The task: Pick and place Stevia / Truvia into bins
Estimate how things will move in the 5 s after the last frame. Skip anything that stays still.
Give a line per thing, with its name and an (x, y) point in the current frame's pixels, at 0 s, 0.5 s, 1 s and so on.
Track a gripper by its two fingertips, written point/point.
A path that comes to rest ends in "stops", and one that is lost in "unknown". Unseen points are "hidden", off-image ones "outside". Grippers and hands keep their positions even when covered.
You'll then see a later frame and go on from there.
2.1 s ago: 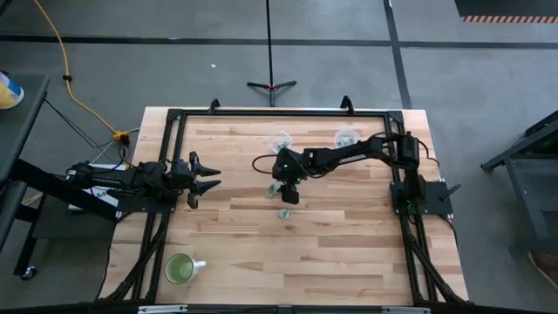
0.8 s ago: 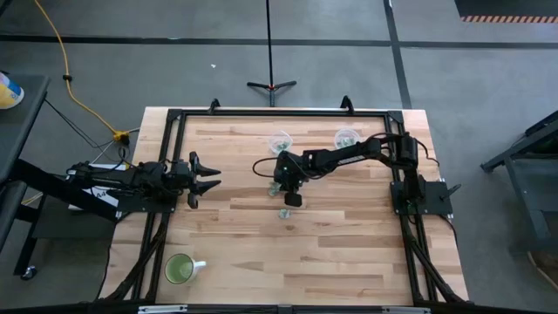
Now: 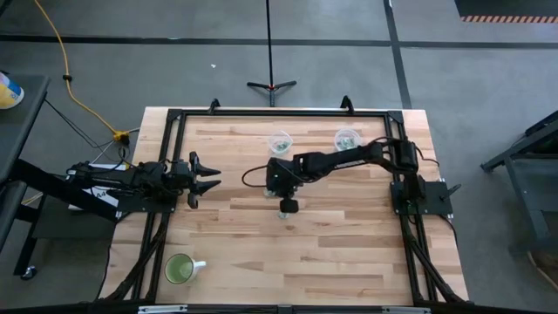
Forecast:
green and white sweetener packet: (270, 192) (270, 192) hidden hidden hidden (279, 144) hidden hidden hidden (280, 146) (280, 146)
green sweetener packet: hidden hidden hidden hidden hidden (276, 189) (276, 189) (276, 189) (276, 189) (295, 174) (309, 170)
robot's right gripper: (276, 194)/(276, 194) (271, 192)/(270, 184) (270, 197)/(268, 187) (271, 193)/(271, 192) (270, 170)/(270, 169) (280, 140)/(280, 139) (275, 174)/(274, 164) (276, 186)/(275, 176) (276, 185)/(276, 181) (303, 166)/(303, 166) (320, 155)/(320, 155)

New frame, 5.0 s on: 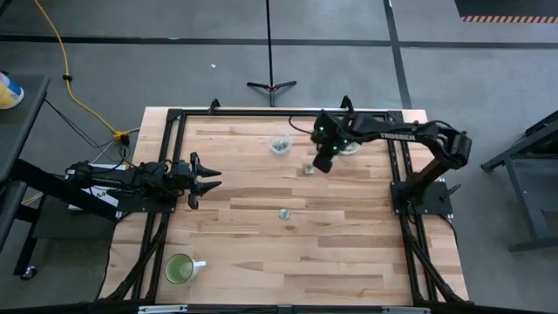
green sweetener packet: (309, 170) (308, 170) (308, 170) (323, 154) hidden hidden (347, 143) (347, 143) (347, 143) hidden hidden
green and white sweetener packet: (284, 214) (284, 214) (284, 214) (284, 214) (284, 214) (284, 214) (284, 214) (283, 213) (279, 208) (278, 169) (280, 144)
robot's right gripper: (320, 155)/(320, 155) (305, 169)/(307, 158) (307, 170)/(308, 164) (323, 150)/(323, 149) (345, 142)/(345, 141) (314, 150)/(317, 142) (288, 207)/(285, 196) (286, 219)/(283, 209) (285, 215)/(284, 214) (277, 156)/(277, 156) (279, 139)/(280, 136)

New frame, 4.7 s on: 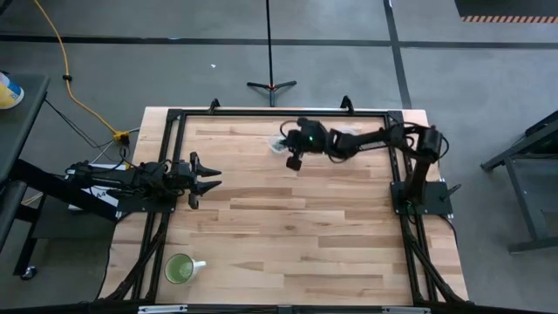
robot's right gripper: (279, 144)/(279, 144) (277, 141)/(279, 135) (316, 158)/(316, 154) (343, 169)/(343, 169) (348, 176)/(348, 175) stops

